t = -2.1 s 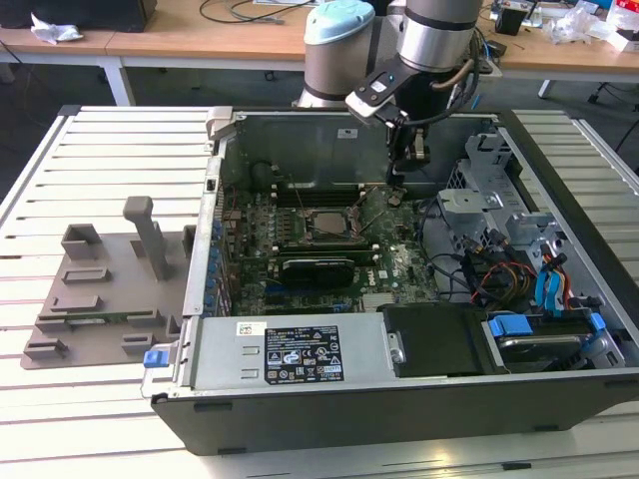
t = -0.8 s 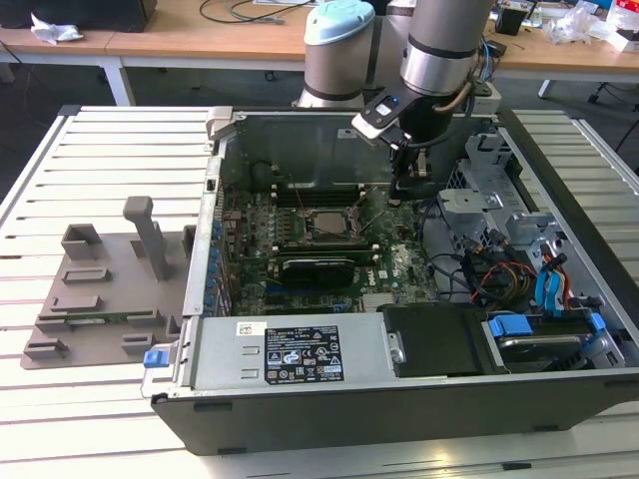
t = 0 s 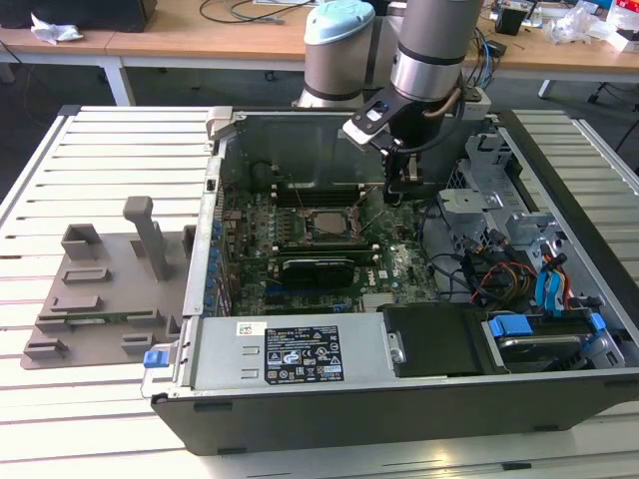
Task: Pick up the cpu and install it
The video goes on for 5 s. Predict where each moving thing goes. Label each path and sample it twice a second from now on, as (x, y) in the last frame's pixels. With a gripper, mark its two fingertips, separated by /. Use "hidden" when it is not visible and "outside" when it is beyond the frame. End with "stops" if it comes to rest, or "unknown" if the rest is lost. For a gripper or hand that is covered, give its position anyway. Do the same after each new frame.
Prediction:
metal CPU socket cover frame: (367, 210) (366, 209) (363, 208) (358, 207) (353, 207) (346, 211) (338, 217) (332, 222) stops
gripper: (389, 201)/(388, 201) (385, 201)/(385, 201) (380, 201)/(380, 201) (376, 201)/(376, 201) (371, 202)/(371, 201) (367, 202)/(367, 201) (364, 202)/(364, 202) (360, 202)/(360, 202) (356, 203)/(355, 203) (351, 204)/(351, 204) (349, 205)/(348, 204)

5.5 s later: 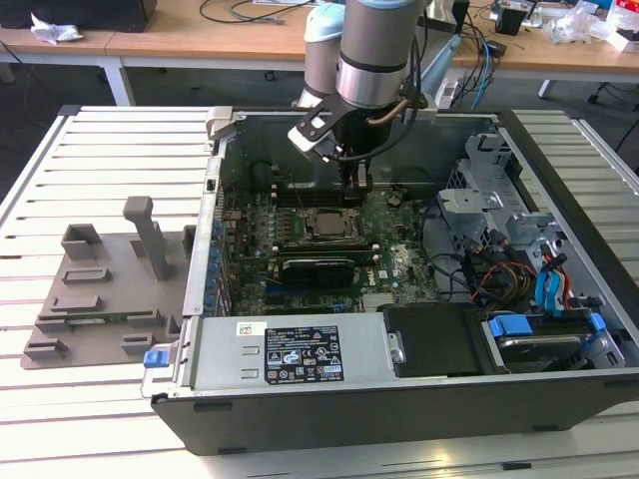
gripper: (346, 207)/(346, 206) (333, 210)/(333, 210) (320, 216)/(320, 216) (317, 221)/(317, 221) (318, 222)/(318, 222) (330, 222)/(330, 221) (340, 220)/(339, 220) (340, 219)/(340, 219) (327, 219)/(327, 218) (323, 216)/(323, 216) (319, 217)/(319, 217)

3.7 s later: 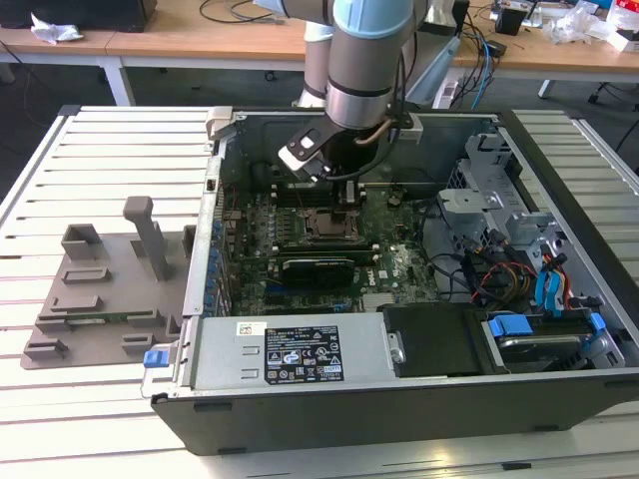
gripper: (335, 219)/(335, 219) (326, 218)/(326, 218) (321, 215)/(321, 215) (317, 217)/(317, 217) (323, 218)/(323, 217) (333, 218)/(333, 218) (340, 218)/(340, 217) (342, 212)/(342, 211) stops

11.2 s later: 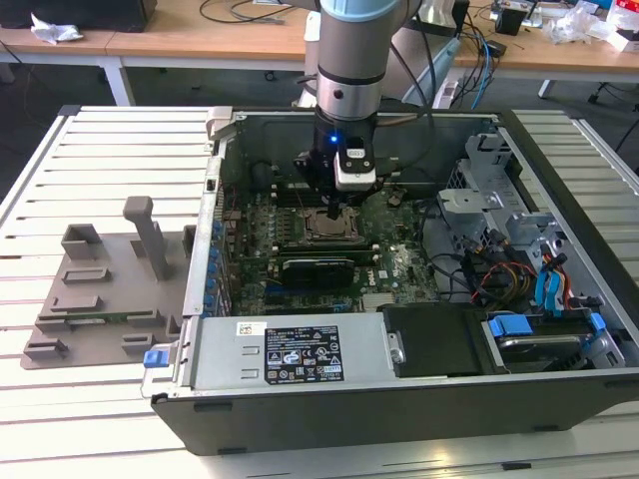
gripper: (334, 216)/(334, 216) (334, 216)/(334, 216) (335, 216)/(334, 216) (335, 216)/(334, 216) (335, 216)/(335, 216) (335, 216)/(335, 216) (335, 216)/(335, 216) (335, 216)/(335, 216) (337, 204)/(337, 204) (338, 193)/(338, 193) (336, 193)/(336, 193)

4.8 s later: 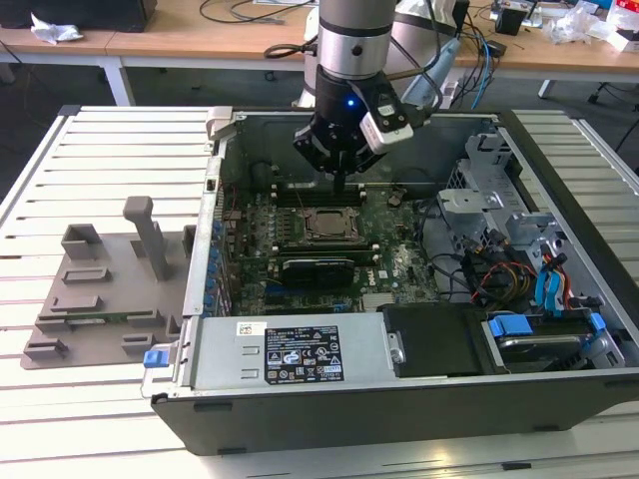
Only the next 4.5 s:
gripper: (338, 193)/(338, 193) (332, 193)/(331, 193) (321, 193)/(321, 193) (314, 193)/(313, 193) (307, 193)/(306, 193) (298, 191)/(298, 191) (284, 190)/(284, 190) (283, 186)/(283, 186) (286, 183)/(286, 183) (293, 183)/(292, 183)

